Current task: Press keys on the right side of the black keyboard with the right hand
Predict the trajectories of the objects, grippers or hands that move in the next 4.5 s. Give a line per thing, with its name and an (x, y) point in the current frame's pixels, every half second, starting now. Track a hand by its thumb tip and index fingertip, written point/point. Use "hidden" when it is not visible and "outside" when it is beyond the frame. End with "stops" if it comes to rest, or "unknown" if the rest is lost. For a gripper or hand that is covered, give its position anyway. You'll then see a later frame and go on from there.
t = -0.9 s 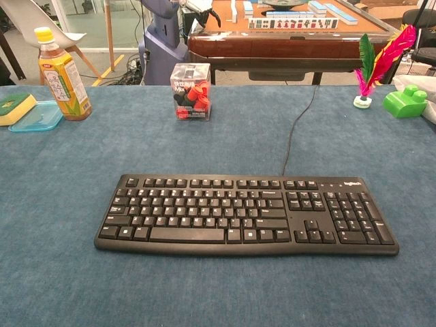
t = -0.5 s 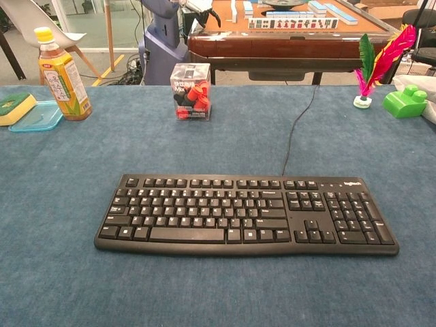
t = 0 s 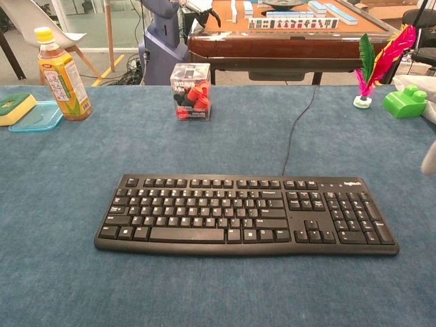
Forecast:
white and black robot hand: (435, 178)/(426, 170) (386, 168)/(341, 171) (323, 175)/(291, 187) (293, 184)/(269, 198) (290, 186)/(271, 198) (293, 188)/(277, 201) (292, 193)/(277, 206) (304, 173)/(284, 185) (366, 141)/(344, 155) (420, 125)/(399, 140)

